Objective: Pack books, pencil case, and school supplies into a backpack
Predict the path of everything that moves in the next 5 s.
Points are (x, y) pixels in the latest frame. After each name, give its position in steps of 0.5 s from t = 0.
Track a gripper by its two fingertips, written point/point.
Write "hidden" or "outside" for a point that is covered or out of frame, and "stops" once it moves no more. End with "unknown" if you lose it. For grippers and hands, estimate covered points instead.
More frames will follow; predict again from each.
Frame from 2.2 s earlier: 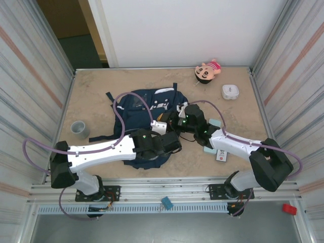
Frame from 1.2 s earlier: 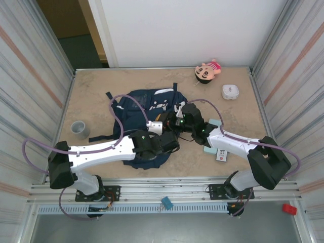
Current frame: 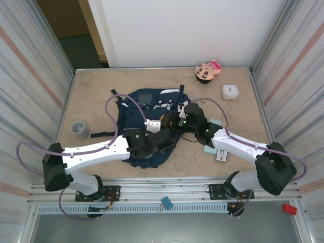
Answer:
navy blue backpack: (152, 126) (154, 125) (157, 126) (161, 126) (164, 127) (164, 127) (166, 128) (165, 128) (165, 128) (168, 130) (168, 131)
robot's left gripper: (157, 140)/(158, 140) (151, 143)/(152, 143) (159, 143)/(160, 143) (153, 140)/(154, 140) (152, 142)/(153, 142) (149, 139)/(150, 139) (147, 140)/(147, 140) (144, 139)/(145, 139) (135, 123)/(135, 123) (137, 127)/(138, 128) (155, 143)/(156, 143)
robot's right gripper: (160, 118)/(162, 120) (167, 114)/(168, 116) (158, 122)/(162, 127) (169, 116)/(170, 117) (164, 119)/(170, 125) (168, 118)/(169, 118) (170, 115)/(175, 120) (170, 115)/(171, 117) (170, 110)/(171, 110) (170, 106)/(173, 109) (168, 116)/(173, 120)

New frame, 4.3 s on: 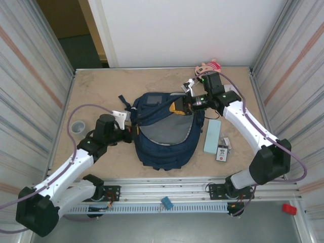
navy blue backpack: (167, 129) (169, 132) (168, 131) (169, 135) (165, 132) (157, 123) stops
robot's left gripper: (137, 127)/(138, 127) (148, 136)/(148, 136) (153, 140)/(154, 141) (139, 133)/(140, 133) (126, 126)/(135, 126) (120, 125)/(131, 123) (120, 126)/(131, 123) (123, 125)/(134, 123) (128, 126)/(139, 124) stops
robot's right gripper: (171, 108)/(171, 109) (169, 114)/(175, 120) (175, 112)/(176, 113) (173, 106)/(174, 107) (169, 106)/(170, 107) (158, 101)/(162, 105) (158, 121)/(167, 126) (168, 125)/(179, 129) (208, 130)/(220, 135) (205, 134)/(216, 138) (202, 133)/(215, 138)

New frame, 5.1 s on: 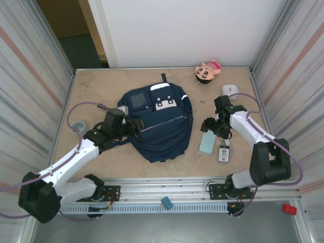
light blue pencil case: (209, 137) (209, 137) (209, 137) (209, 131) (210, 125) (210, 122) (210, 123) (209, 123) (205, 124) (192, 126) (173, 132)
robot's left gripper: (131, 124)/(141, 122) (131, 124)/(141, 122) (131, 125)/(141, 122) (131, 125)/(141, 123) (132, 126)/(143, 124) (157, 122)/(169, 129) (157, 120)/(169, 131) (161, 123)/(172, 135) (163, 123)/(164, 124) (160, 116)/(160, 116) (157, 109)/(157, 109)
robot's right gripper: (205, 130)/(218, 135) (204, 132)/(217, 136) (203, 134)/(216, 137) (204, 136)/(216, 139) (204, 128)/(215, 131) (205, 120)/(213, 125) (205, 120)/(213, 125) (204, 121)/(213, 125) (203, 122)/(211, 125) (187, 130)/(196, 123) (171, 139)/(175, 127)

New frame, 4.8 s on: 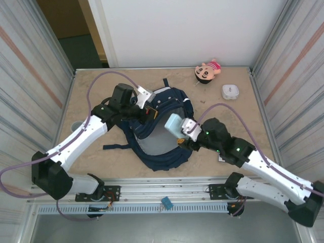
light blue pencil case: (180, 129) (163, 138) (160, 133) (158, 130) (158, 129) (158, 125) (158, 120) (157, 117) (155, 113) stops
robot's left gripper: (157, 111)/(157, 111) (156, 107)/(156, 107) stops
robot's right gripper: (178, 137)/(185, 125) (167, 139)/(168, 127) (164, 137)/(165, 123) (165, 135)/(172, 124) (169, 141)/(177, 137) (165, 133)/(172, 130) (165, 125)/(172, 122) (164, 129)/(170, 128) (160, 126)/(165, 125) (161, 116)/(166, 116) (186, 119)/(194, 119)

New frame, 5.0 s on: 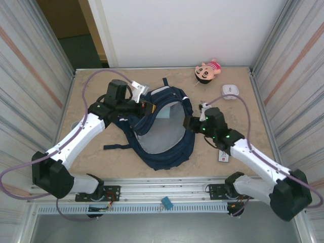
small white labelled box: (224, 154) (224, 154) (220, 154) (216, 153) (215, 154) (213, 154) (210, 154) stops
robot's right gripper: (185, 118)/(193, 119) (214, 136)/(225, 144) (217, 145)/(230, 155) (210, 138)/(222, 148) (208, 145)/(223, 153) (203, 147)/(217, 154) (201, 149)/(217, 155) (203, 150)/(217, 155) (204, 146)/(218, 153) (205, 151)/(215, 156) (203, 153)/(215, 158)

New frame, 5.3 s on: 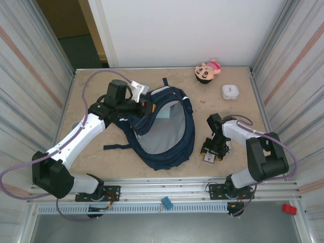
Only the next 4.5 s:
navy blue backpack: (158, 127) (158, 127) (158, 127) (158, 127) (158, 127) (159, 128) (160, 127) (164, 126) (167, 125) (168, 125)
small white labelled box: (210, 155) (206, 140) (174, 132) (147, 130) hidden hidden hidden hidden hidden hidden
robot's left gripper: (155, 104)/(155, 105) (155, 105)/(155, 105) (155, 105)/(155, 105) (155, 105)/(155, 106) (159, 109)/(159, 109) (156, 107)/(163, 109) (131, 115)/(141, 115) (135, 124)/(145, 124) (141, 127)/(147, 127) (143, 130)/(149, 131)
robot's right gripper: (205, 154)/(214, 158) (201, 138)/(209, 142) (168, 129)/(178, 133) (170, 126)/(179, 130) (167, 125)/(174, 127) (163, 125)/(172, 127) (174, 124)/(176, 125) (183, 115)/(184, 116) (186, 117)/(187, 118) (188, 117)/(189, 117)

